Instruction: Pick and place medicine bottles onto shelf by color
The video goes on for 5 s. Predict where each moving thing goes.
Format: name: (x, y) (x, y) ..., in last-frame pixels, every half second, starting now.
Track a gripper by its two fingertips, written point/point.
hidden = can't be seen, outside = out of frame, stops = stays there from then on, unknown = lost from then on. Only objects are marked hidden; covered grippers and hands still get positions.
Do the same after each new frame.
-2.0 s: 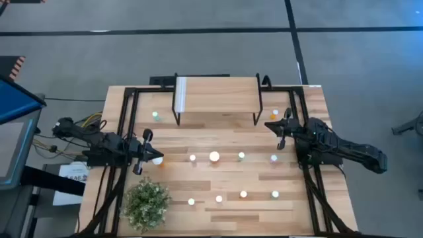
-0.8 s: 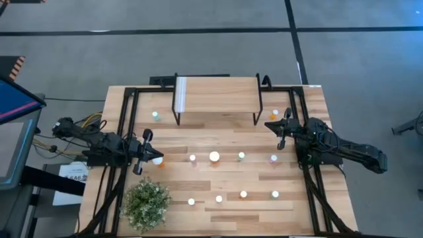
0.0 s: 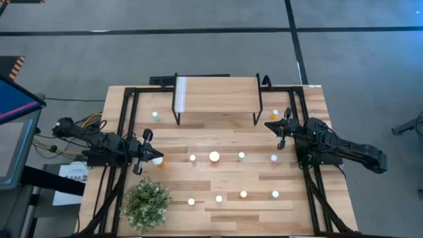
robot's left gripper: (164, 156)/(164, 156) (164, 156)/(164, 156) (164, 156)/(164, 156) (160, 143)/(160, 143) (161, 138)/(161, 142) (164, 143)/(165, 151) (163, 146)/(165, 156) (163, 147)/(164, 157) (161, 149)/(162, 158) (160, 149)/(163, 161) (156, 150)/(160, 162)

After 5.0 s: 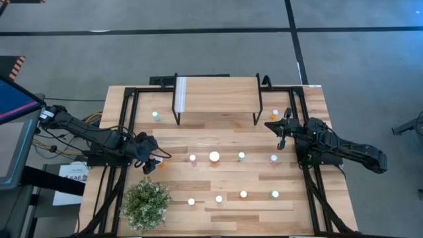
large orange medicine bottle: (159, 161) (159, 161) (158, 159) (158, 157) (166, 138) (176, 112) (184, 90) (185, 82) stops
robot's left gripper: (156, 150)/(160, 162) (156, 152)/(160, 164) (156, 155)/(159, 164) (159, 153)/(161, 161) (167, 135)/(169, 143) (172, 107)/(175, 115) (184, 84)/(186, 92) (182, 79)/(185, 85) stops

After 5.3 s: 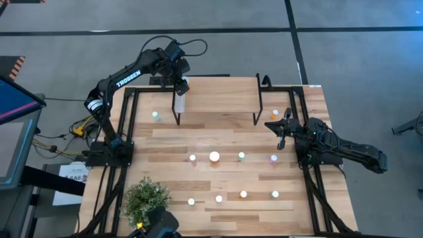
robot's left gripper: (182, 81)/(186, 88) (182, 82)/(186, 88) (183, 82)/(187, 90) (179, 77)/(183, 86) (175, 75)/(179, 85) (164, 83)/(169, 93) (159, 91)/(164, 101) (155, 96)/(160, 105) (151, 97)/(157, 106) (149, 102)/(154, 110) (152, 103)/(157, 111)

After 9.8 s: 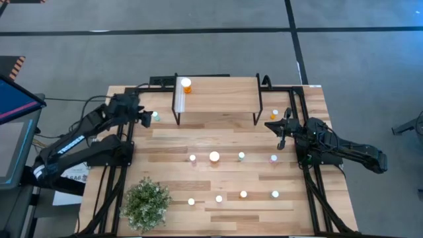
robot's left gripper: (145, 108)/(152, 113) (149, 112)/(157, 116) (151, 112)/(159, 116) (153, 112)/(161, 117) (153, 112)/(161, 117) (152, 111)/(160, 116) (152, 111)/(160, 116) stops

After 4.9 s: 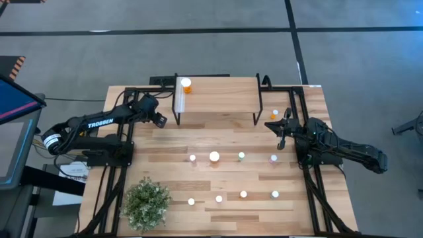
robot's left gripper: (154, 113)/(160, 116) (155, 115)/(158, 117) (155, 114)/(159, 116) (155, 115)/(159, 117) (155, 114)/(159, 117) (156, 110)/(159, 112) (152, 97)/(156, 100) (172, 94)/(175, 98) (185, 97)/(188, 100) stops

